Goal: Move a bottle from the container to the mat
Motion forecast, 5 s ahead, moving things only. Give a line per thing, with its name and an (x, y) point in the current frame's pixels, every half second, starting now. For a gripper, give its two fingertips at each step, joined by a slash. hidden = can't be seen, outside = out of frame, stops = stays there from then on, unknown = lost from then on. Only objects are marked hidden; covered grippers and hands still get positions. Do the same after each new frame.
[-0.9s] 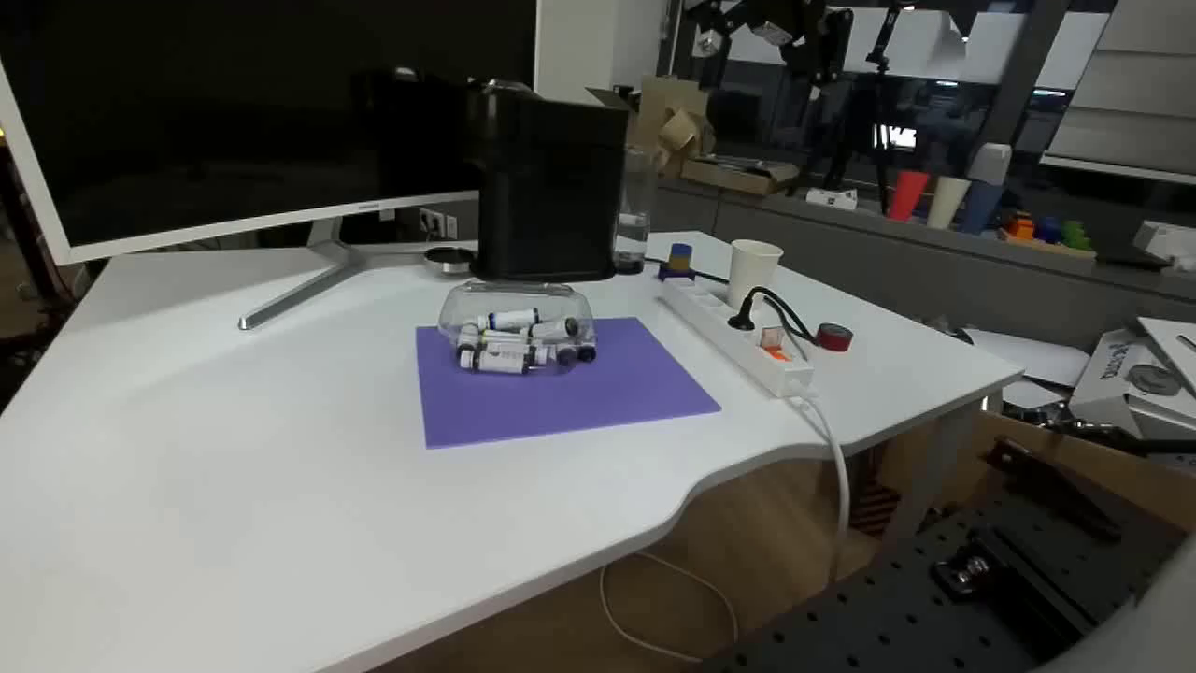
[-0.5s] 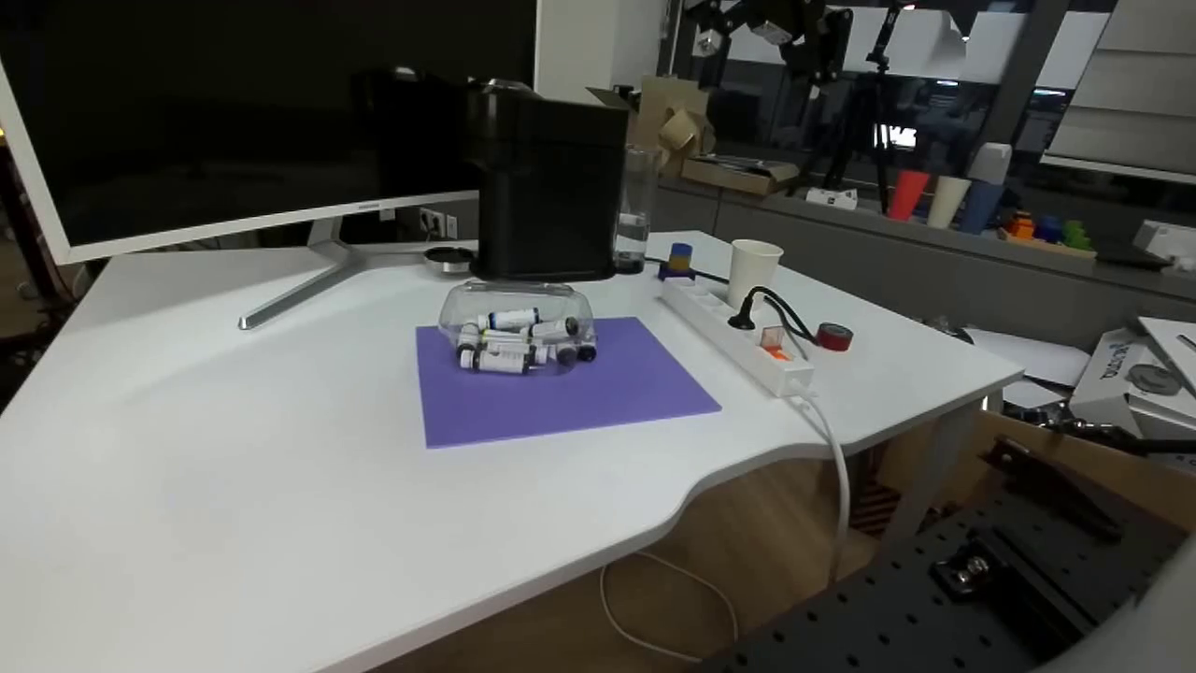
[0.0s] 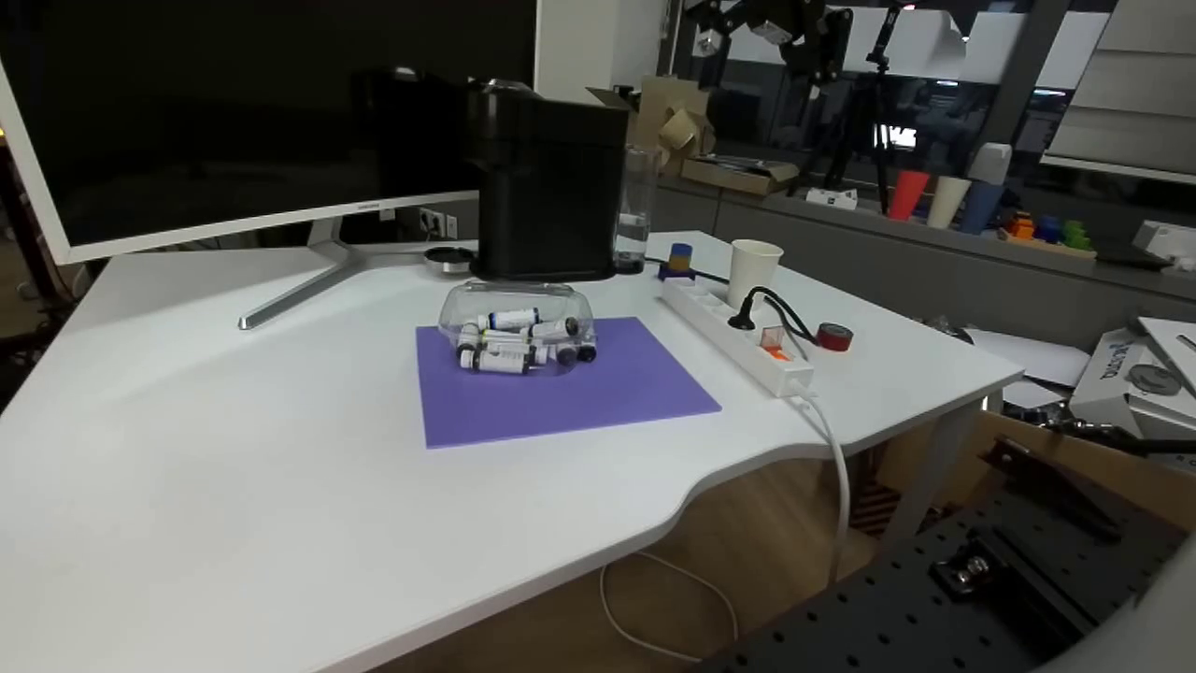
black robot gripper: (706, 86)/(813, 97) (706, 86)/(813, 97) (693, 92)/(795, 102) (634, 127)/(723, 133) (577, 189)/(649, 189) (576, 254)/(637, 237) (573, 291)/(628, 265) (560, 301)/(611, 274) (538, 310)/(583, 279) (525, 318)/(566, 288) (530, 331)/(568, 298)

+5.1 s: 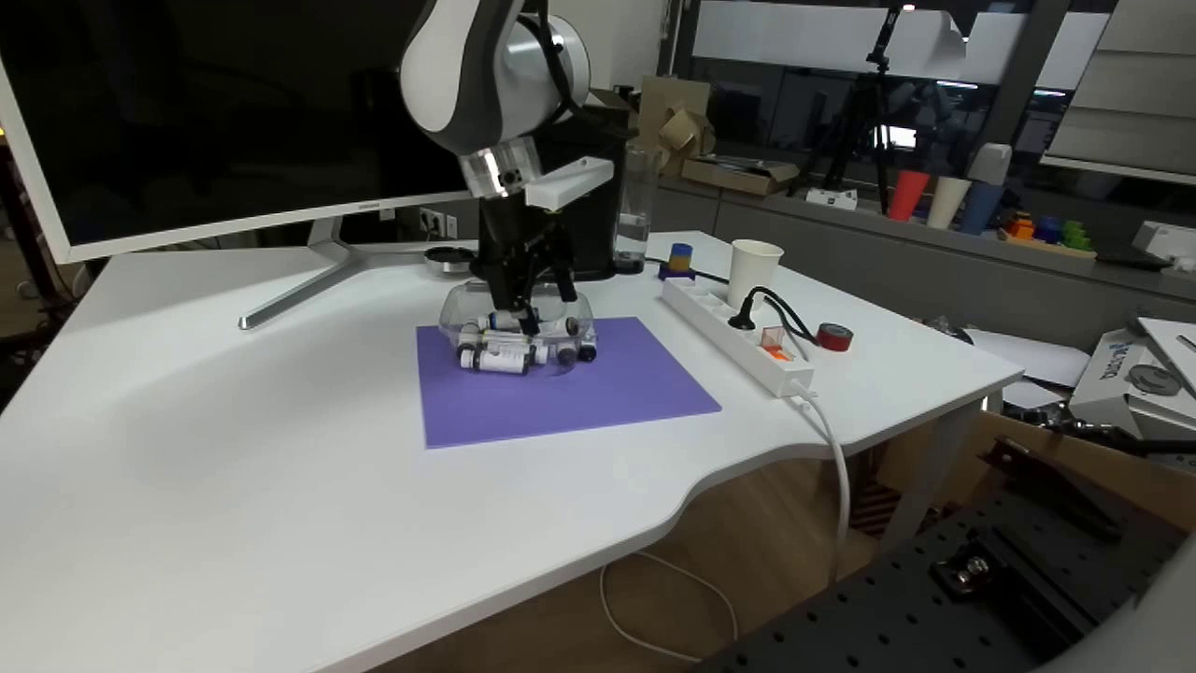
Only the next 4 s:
small white bottle with dark cap: (553, 329) (555, 327) (548, 314) (541, 300) (549, 272) (603, 254) (643, 285) (652, 337) (660, 349)
black robot gripper: (533, 335)/(570, 301) (538, 336)/(573, 312) (540, 324)/(566, 304) (541, 311)/(558, 295) (554, 283)/(566, 270) (608, 265)/(621, 251) (647, 293)/(662, 279) (653, 339)/(673, 325) (634, 342)/(675, 319)

